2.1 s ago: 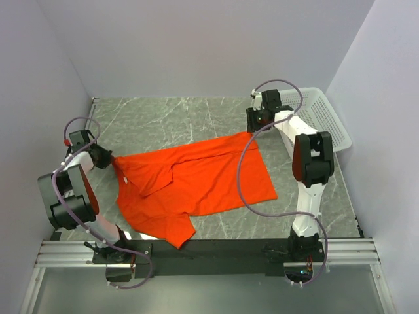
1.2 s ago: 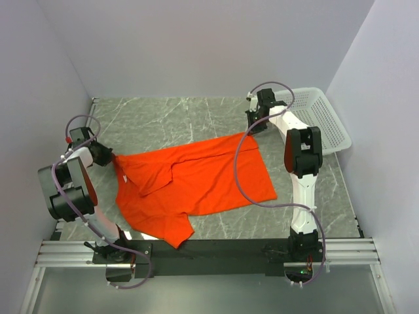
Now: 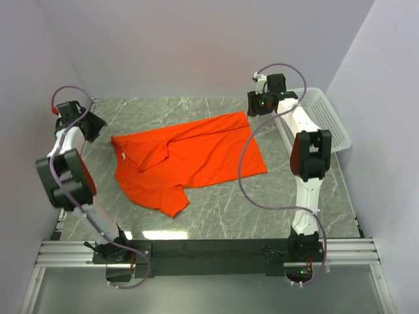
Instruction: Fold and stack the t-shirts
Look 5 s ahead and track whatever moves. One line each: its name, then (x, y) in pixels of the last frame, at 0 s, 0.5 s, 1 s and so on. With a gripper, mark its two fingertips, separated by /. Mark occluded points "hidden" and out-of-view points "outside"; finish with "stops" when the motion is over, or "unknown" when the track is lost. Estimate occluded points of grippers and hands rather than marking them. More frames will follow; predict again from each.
robot's left gripper: (99, 134)/(106, 124) (108, 144)/(118, 135) (103, 159)/(115, 148) (101, 158)/(113, 147) (101, 158)/(113, 147) (101, 158)/(113, 147) (101, 158)/(113, 147) (101, 158)/(114, 147) (105, 159)/(116, 149) (116, 154)/(120, 147) (114, 150)/(118, 143)
robot's right gripper: (247, 114)/(256, 112) (188, 158)/(191, 151) (165, 151)/(174, 149) (160, 152)/(168, 151) (161, 153)/(168, 152) (163, 156)/(166, 156) (166, 157)/(167, 157) (169, 150)/(170, 150) (176, 157)/(184, 154) (234, 115)/(241, 113) (238, 113)/(245, 112)

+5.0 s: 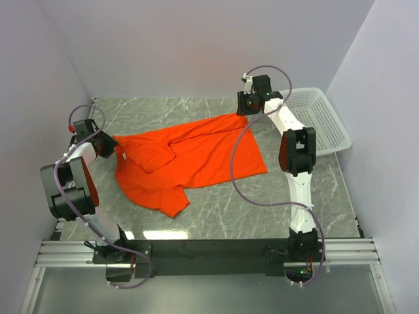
robot's left gripper: (114, 150)/(119, 144) (115, 151)/(119, 145) (116, 150)/(120, 144) (116, 150)/(120, 144) (117, 150)/(121, 144) (117, 150)/(121, 144) (117, 150)/(121, 144) (117, 150)/(121, 144) (113, 145)/(118, 138) (114, 144)/(122, 135) (121, 176)/(129, 164)
robot's right gripper: (237, 114)/(244, 112) (241, 114)/(249, 113) (244, 119)/(251, 118) (243, 119)/(250, 119) (245, 118)/(251, 119) (243, 119)/(248, 120) (245, 121)/(250, 122) (247, 122)/(247, 122) (249, 123)/(253, 124) (239, 137)/(246, 130) (209, 218)/(202, 205)

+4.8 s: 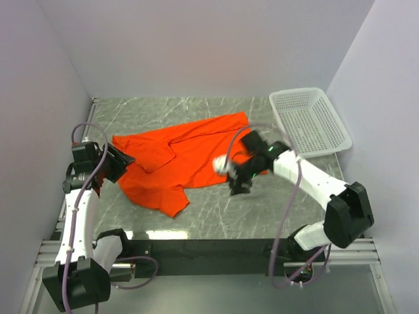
orange t-shirt: (184, 160) (184, 160) (184, 160) (189, 155) stops
robot's left gripper: (126, 169)/(133, 159) (113, 178)/(123, 163) (111, 178)/(123, 164) (112, 178)/(124, 164) (140, 180)/(148, 171) (161, 176)/(171, 169) (171, 169)/(181, 167) (170, 170)/(178, 169) (171, 172)/(178, 172) (174, 169)/(175, 169) (179, 166)/(179, 166)
robot's right gripper: (229, 196)/(225, 182) (179, 219)/(173, 206) (168, 213)/(168, 213) (173, 163)/(173, 163) (177, 171)/(182, 166) (192, 159)/(195, 153) (212, 151)/(215, 145) (215, 150)/(218, 144) (216, 149)/(219, 144) (219, 151)/(222, 145) (255, 175)/(255, 165)

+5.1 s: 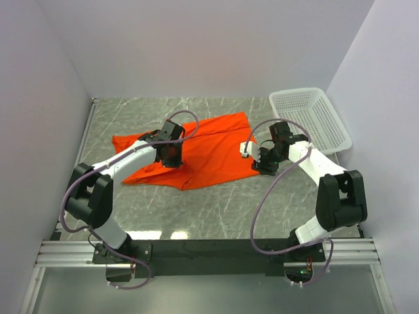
orange t-shirt: (191, 154) (191, 154) (191, 154) (191, 154) (191, 154) (190, 154) (189, 152) (187, 150) (186, 148) stops
robot's left gripper: (179, 166)/(179, 166) (176, 165)/(176, 165) (169, 164)/(169, 164) (164, 164)/(164, 164) (162, 165)/(162, 165) (160, 164)/(160, 164) (152, 159)/(152, 159) (152, 152)/(152, 152) (152, 140)/(152, 140) (152, 134)/(152, 134) (150, 129)/(150, 129)
robot's right gripper: (260, 174)/(260, 164) (262, 178)/(261, 169) (261, 172)/(261, 172) (264, 165)/(264, 165) (262, 174)/(262, 169) (261, 173)/(261, 173) (260, 163)/(260, 163) (258, 151)/(258, 151) (256, 145)/(256, 145) (255, 140)/(255, 140) (255, 140)/(255, 140)

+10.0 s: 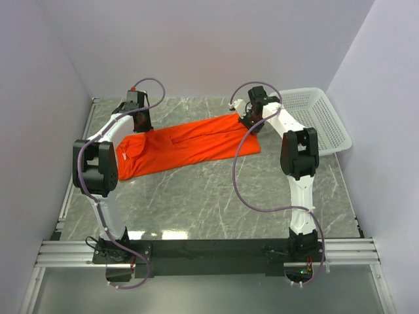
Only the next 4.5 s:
robot's left gripper: (148, 130)/(148, 130) (147, 130)/(147, 130) (136, 127)/(147, 124) (131, 150)/(143, 145) (124, 172)/(135, 166) (126, 171)/(137, 166) (129, 175)/(138, 170) (121, 171)/(132, 166) (126, 169)/(128, 168) (124, 169)/(124, 169)
robot's right gripper: (251, 134)/(251, 133) (251, 134)/(252, 133) (250, 138)/(253, 133) (245, 144)/(248, 139) (253, 147)/(258, 145) (255, 150)/(260, 148) (254, 150)/(260, 149) (254, 151)/(259, 149) stops

